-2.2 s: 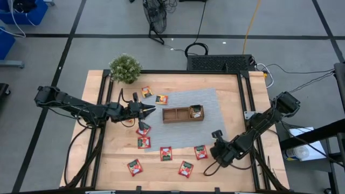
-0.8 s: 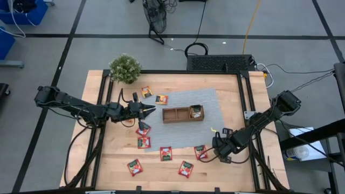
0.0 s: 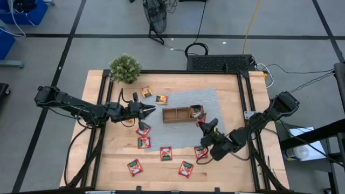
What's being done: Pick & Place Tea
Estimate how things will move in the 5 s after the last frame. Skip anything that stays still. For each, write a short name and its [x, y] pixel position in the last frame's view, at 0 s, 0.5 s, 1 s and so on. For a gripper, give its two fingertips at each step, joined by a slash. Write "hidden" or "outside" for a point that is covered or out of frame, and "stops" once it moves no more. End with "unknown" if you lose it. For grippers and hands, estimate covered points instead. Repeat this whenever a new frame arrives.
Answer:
red tea packet: [201, 120] [196, 118] [192, 119] [191, 117] [191, 115] [191, 115] [191, 115] [188, 112] [185, 109] [184, 108] [182, 110]
robot's left gripper: [156, 106]/[157, 109] [156, 107]/[157, 109] [164, 104]/[165, 107] [190, 110]/[193, 116] [190, 110]/[193, 116] [191, 108]/[192, 110] [192, 110]/[192, 111] [184, 102]/[184, 102] [188, 104]/[188, 104] [188, 107]/[188, 107] [186, 107]/[186, 107]
robot's right gripper: [198, 122]/[198, 122] [194, 120]/[194, 120] [188, 123]/[188, 123] [188, 119]/[188, 119] [189, 118]/[189, 118] [189, 118]/[189, 118] [189, 118]/[189, 118] [188, 121]/[189, 118] [203, 130]/[202, 126] [210, 125]/[210, 122] [210, 126]/[210, 122]

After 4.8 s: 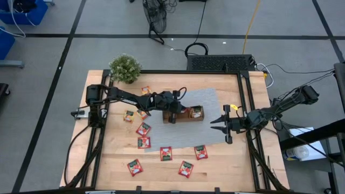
robot's left gripper: [187, 108]/[187, 108] [186, 106]/[186, 107] [188, 101]/[188, 104] [187, 112]/[187, 112] [185, 113]/[185, 113] [183, 116]/[183, 116] [182, 112]/[182, 112] [183, 113]/[183, 113] [186, 118]/[186, 118] [183, 116]/[183, 116] [180, 112]/[180, 113]
robot's right gripper: [210, 126]/[210, 122] [210, 126]/[210, 123] [210, 126]/[210, 123] [210, 126]/[209, 123] [210, 127]/[209, 123] [210, 126]/[209, 123] [210, 126]/[209, 123] [210, 126]/[209, 123] [209, 136]/[208, 132] [206, 155]/[202, 148] [204, 160]/[200, 152]

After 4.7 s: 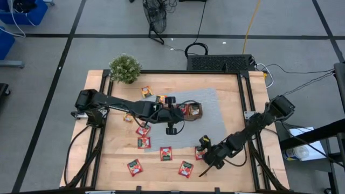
red tea packet: [201, 153] [198, 151] [195, 150] [193, 150] [192, 151] [188, 151] [187, 153] [186, 153] [185, 148] [185, 144] [186, 136]
robot's right gripper: [204, 158]/[200, 151] [204, 162]/[200, 154] [202, 162]/[198, 155] [200, 150]/[200, 149] [199, 149]/[198, 148] [195, 149]/[191, 145] [195, 158]/[192, 156] [193, 156]/[190, 155] [190, 153]/[190, 153] [189, 147]/[189, 147] [190, 146]/[190, 146]

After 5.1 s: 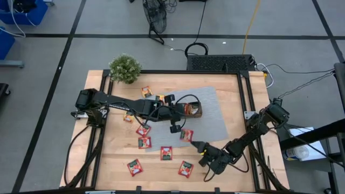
red tea packet: [187, 135] [191, 127] [190, 122] [190, 120] [190, 120] [190, 120] [188, 114] [175, 101] [184, 105] [186, 105] [187, 107]
robot's left gripper: [183, 111]/[184, 113] [179, 104]/[182, 107] [186, 113]/[188, 118] [186, 114]/[187, 119] [187, 119]/[188, 124] [187, 120]/[188, 124] [186, 116]/[186, 116] [171, 102]/[171, 102] [177, 107]/[177, 107] [181, 103]/[181, 103] [180, 107]/[180, 107]
robot's right gripper: [190, 143]/[190, 143] [194, 135]/[194, 135] [193, 130]/[193, 130] [193, 128]/[193, 128] [193, 128]/[193, 128] [192, 128]/[192, 128] [190, 132]/[190, 132] [189, 133]/[189, 133] [197, 114]/[197, 114] [205, 113]/[205, 113] [206, 112]/[206, 112]

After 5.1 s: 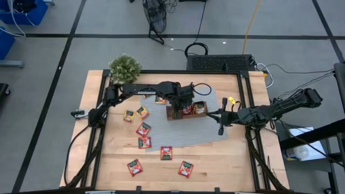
robot's left gripper: [180, 108]/[180, 108] [184, 108]/[184, 109] [183, 102]/[183, 105] [183, 100]/[183, 106] [195, 90]/[197, 97] [190, 107]/[190, 108] [186, 112]/[186, 112] [186, 114]/[186, 114] [186, 116]/[186, 116] [185, 116]/[185, 116] [184, 114]/[184, 114]

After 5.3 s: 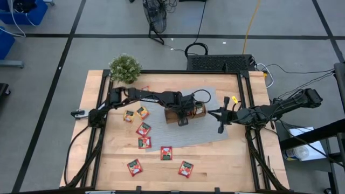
robot's left gripper: [184, 114]/[184, 114] [183, 110]/[183, 110] [183, 108]/[183, 108] [186, 108]/[186, 108] [182, 128]/[182, 129] [184, 138]/[184, 139] [184, 143]/[184, 144] [171, 128]/[171, 128] [171, 123]/[172, 124] stops
robot's right gripper: [207, 110]/[207, 110] [207, 110]/[207, 110] [207, 110]/[207, 110] [207, 111]/[207, 111] [207, 111]/[207, 111] [210, 135]/[210, 135] [205, 158]/[202, 152] [196, 166]/[191, 162] [195, 170]/[190, 166] [189, 171]/[185, 166] [188, 165]/[188, 165]

